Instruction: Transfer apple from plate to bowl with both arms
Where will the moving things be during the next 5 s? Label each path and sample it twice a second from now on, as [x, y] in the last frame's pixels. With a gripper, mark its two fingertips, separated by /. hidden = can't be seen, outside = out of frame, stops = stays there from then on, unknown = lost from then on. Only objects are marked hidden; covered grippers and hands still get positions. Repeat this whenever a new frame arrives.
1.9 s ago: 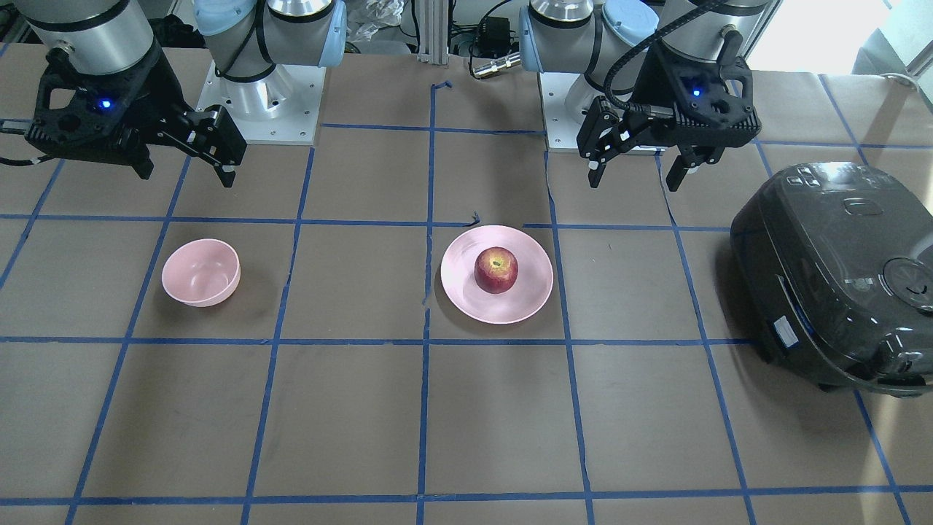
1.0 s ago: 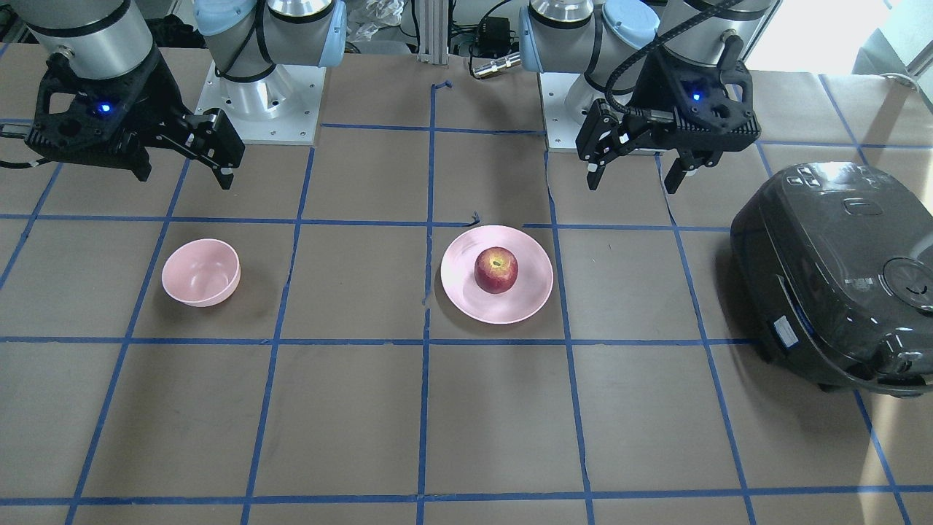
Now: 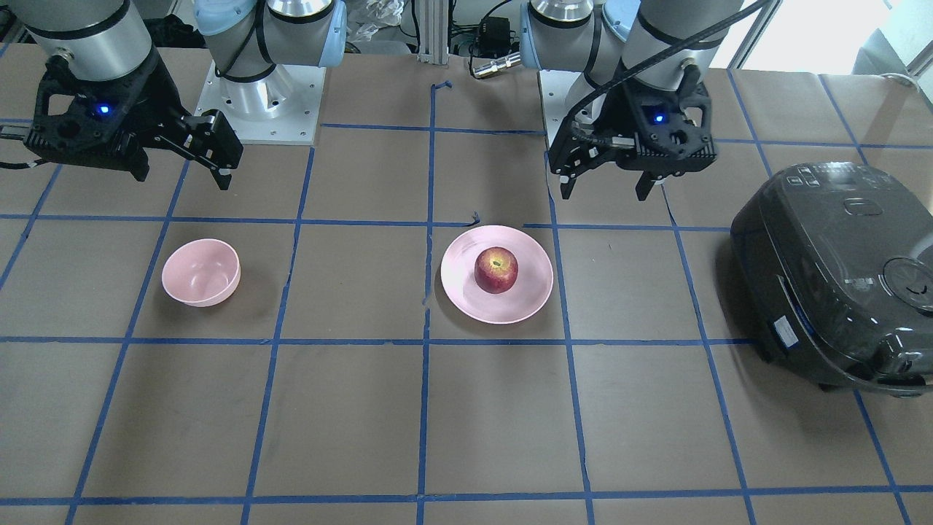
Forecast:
small pink bowl: [201, 273] [201, 273] [201, 273] [201, 273] [201, 273] [201, 273] [208, 274] [214, 276] [241, 276] [285, 275] [329, 274]
robot's left gripper: [636, 198]/[567, 198] [571, 223]/[508, 226] [531, 251]/[475, 255] [521, 266]/[469, 268] [518, 274]/[469, 276] [515, 276]/[471, 276] [513, 281]/[471, 280] [514, 275]/[468, 274] stops
robot's right gripper: [224, 185]/[149, 176] [220, 185]/[144, 175] [191, 198]/[116, 185] [134, 232]/[65, 218] [174, 263]/[118, 251] [205, 272]/[154, 262] [209, 273]/[167, 265] [193, 269]/[188, 268] [194, 266]/[191, 265] [258, 264]/[256, 264] [307, 275]/[305, 275]

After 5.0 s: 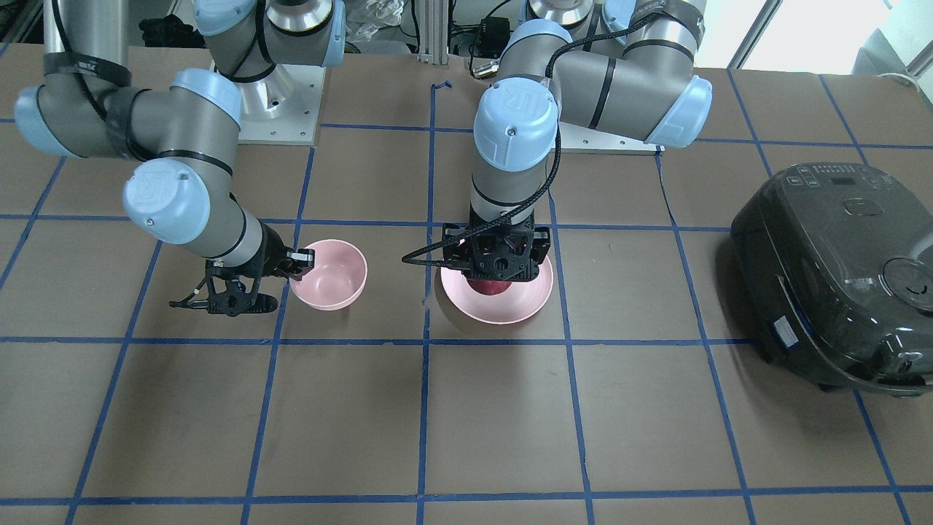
red apple: [490, 273] [488, 273] [461, 266] [412, 264] [376, 270] [369, 272] [362, 275] stops
small pink bowl: [328, 274] [350, 277] [359, 279] stops
robot's left gripper: [515, 274]/[467, 274] [514, 274]/[467, 274] [487, 267]/[440, 269] [436, 263]/[389, 268] [387, 269]/[340, 277] [381, 267]/[336, 274] [384, 270]/[340, 277] [379, 279]/[336, 285] [382, 276]/[329, 284] [382, 263]/[325, 269] [394, 208]/[332, 209]
robot's right gripper: [306, 275]/[304, 275] [328, 273]/[324, 273] [306, 283]/[269, 283] [214, 280]/[153, 277] [182, 260]/[118, 255] [185, 260]/[122, 254] [185, 262]/[122, 256] [184, 261]/[121, 255] [192, 263]/[131, 257] [192, 262]/[131, 256] [194, 245]/[122, 243]

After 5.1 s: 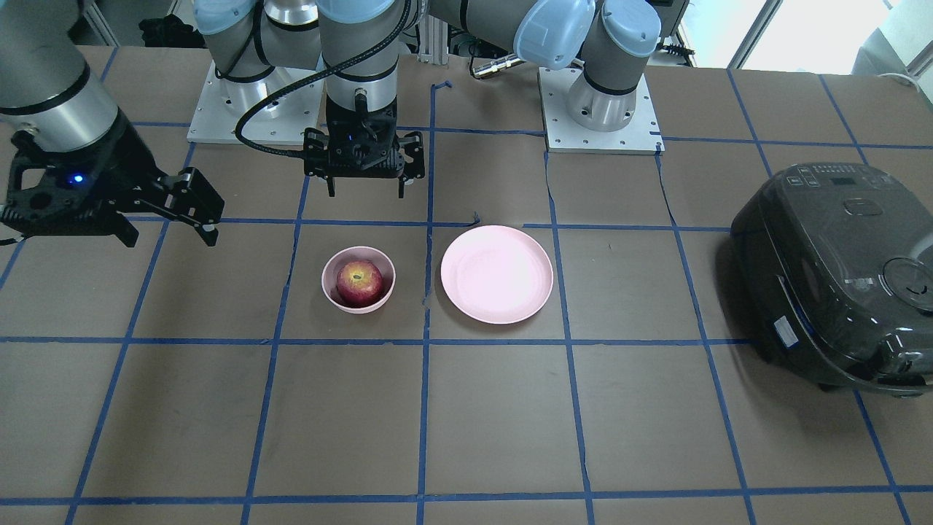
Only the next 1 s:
robot's left gripper: [397, 198]/[334, 198] [464, 179]/[399, 175] [598, 193]/[526, 191]
robot's right gripper: [208, 240]/[135, 240] [233, 222]/[156, 221] [240, 202]/[163, 202]

